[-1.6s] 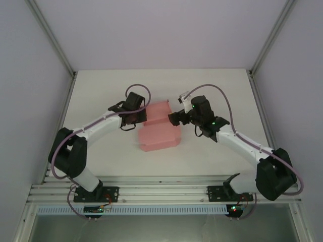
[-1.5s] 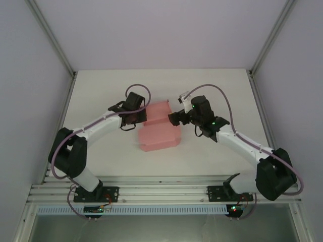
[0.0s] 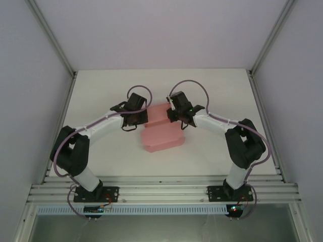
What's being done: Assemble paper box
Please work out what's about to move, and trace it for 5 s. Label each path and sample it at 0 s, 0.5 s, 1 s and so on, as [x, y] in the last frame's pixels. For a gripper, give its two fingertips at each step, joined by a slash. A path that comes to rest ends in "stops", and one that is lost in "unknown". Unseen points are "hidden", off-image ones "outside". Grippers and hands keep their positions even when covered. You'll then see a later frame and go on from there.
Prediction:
pink paper box: [162, 128] [161, 128] [160, 127] [149, 127] [142, 136] [145, 128] [146, 128] [147, 128] [147, 127] [147, 123] [147, 120]
robot's left gripper: [143, 117]/[144, 117] [146, 113]/[146, 113] [144, 115]/[144, 115] [143, 108]/[143, 108] [155, 117]/[155, 117] [159, 120]/[159, 120] [162, 112]/[160, 125] [148, 91]/[157, 107] [104, 110]/[123, 108] [100, 120]/[119, 117] [102, 121]/[120, 117]
robot's right gripper: [170, 111]/[172, 111] [176, 106]/[176, 106] [171, 111]/[175, 110] [169, 108]/[181, 106] [203, 118]/[220, 119] [207, 124]/[225, 127] [207, 125]/[224, 128] [201, 125]/[218, 126] [169, 121]/[182, 112] [155, 124]/[161, 116] [161, 120]/[161, 119]

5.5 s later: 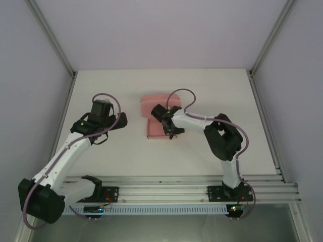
pink paper box: [161, 116] [161, 117] [161, 117] [161, 117] [162, 116] [162, 112] [162, 106] [162, 104] [161, 112] [160, 118] [161, 123]
robot's left gripper: [104, 121]/[122, 117] [114, 116]/[131, 115] [134, 100]/[148, 105] [142, 102]/[148, 107] [147, 106]/[147, 106] [146, 103]/[146, 103] [148, 93]/[148, 93] [150, 95]/[150, 95] [150, 104]/[150, 104] [150, 109]/[150, 109] [151, 116]/[151, 116]
robot's right gripper: [174, 129]/[176, 129] [169, 126]/[181, 125] [171, 106]/[185, 99] [172, 104]/[180, 98] [175, 104]/[178, 102] [176, 102]/[177, 101] [177, 92]/[178, 92] [176, 94]/[176, 94] [175, 103]/[176, 103] [174, 109]/[176, 109] [175, 116]/[178, 116]

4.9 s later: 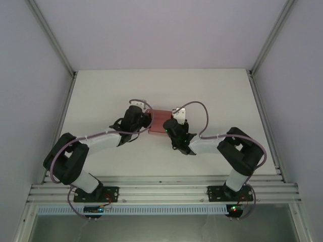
pink paper box: [160, 122] [161, 127] [163, 130] [164, 130] [166, 130] [167, 130] [167, 125] [167, 115] [167, 111] [166, 116] [164, 121]
robot's left gripper: [151, 114]/[151, 114] [151, 119]/[151, 119] [152, 124]/[153, 124] [145, 137]/[149, 137] [142, 113]/[157, 120] [150, 110]/[158, 118] [154, 115]/[155, 116] [154, 102]/[154, 102] [156, 101]/[156, 101] [156, 111]/[158, 112] [149, 119]/[163, 122]
robot's right gripper: [175, 115]/[178, 115] [175, 120]/[179, 120] [172, 124]/[183, 124] [169, 129]/[187, 127] [177, 125]/[193, 122] [179, 121]/[190, 118] [181, 120]/[184, 119] [181, 105]/[182, 105] [180, 101]/[180, 101] [181, 112]/[181, 112] [177, 122]/[178, 122]

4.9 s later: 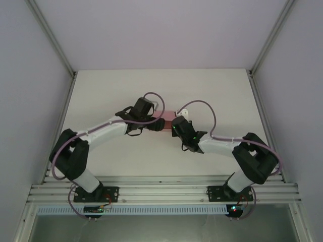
robot's left gripper: [150, 119]/[163, 122] [140, 116]/[157, 117] [148, 116]/[156, 114] [152, 117]/[156, 116] [153, 118]/[156, 116] [153, 119]/[156, 118] [154, 119]/[156, 118] [151, 120]/[152, 119] [149, 120]/[151, 119] [148, 120]/[150, 118] [144, 107]/[155, 111]
robot's right gripper: [177, 121]/[177, 121] [178, 126]/[179, 126] [178, 128]/[179, 128] [178, 130]/[184, 129] [174, 125]/[190, 122] [175, 120]/[181, 121] [173, 119]/[184, 122] [171, 117]/[183, 122] [167, 119]/[175, 124] [168, 116]/[172, 119] [174, 115]/[177, 119]

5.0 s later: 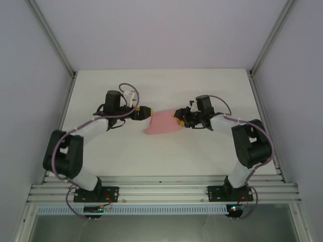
pink paper box: [165, 122] [169, 122] [173, 122] [172, 120] [168, 120] [161, 125] [161, 130] stops
robot's left gripper: [143, 108]/[153, 110] [158, 114]/[167, 131] [161, 112]/[167, 131] [163, 116]/[166, 125] [161, 118]/[163, 125] [152, 125]/[154, 131] [154, 128]/[155, 135] [156, 127]/[157, 133] stops
robot's right gripper: [173, 115]/[176, 119] [180, 111]/[183, 116] [181, 115]/[183, 121] [181, 114]/[183, 121] [185, 106]/[190, 121] [197, 102]/[207, 107] [173, 118]/[182, 112] [175, 120]/[177, 119] [177, 117]/[177, 117] [174, 118]/[175, 118] [175, 120]/[175, 120]

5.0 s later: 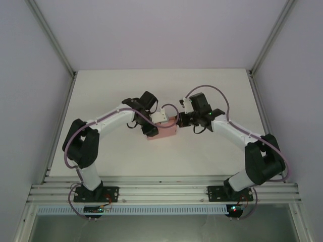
robot's left gripper: [155, 126]/[157, 132] [154, 123]/[158, 132] [145, 111]/[156, 126] [135, 117]/[145, 124] [141, 120]/[145, 122] [143, 122]/[143, 122] [144, 125]/[144, 125] [142, 124]/[142, 124] [143, 125]/[143, 125] [149, 129]/[149, 129] [150, 128]/[150, 128]
robot's right gripper: [174, 120]/[175, 120] [173, 120]/[174, 120] [174, 121]/[174, 121] [172, 119]/[172, 119] [172, 120]/[172, 120] [172, 123]/[173, 123] [174, 125]/[174, 125] [172, 125]/[172, 125] [172, 125]/[173, 124] [176, 125]/[176, 125] [176, 126]/[179, 126]

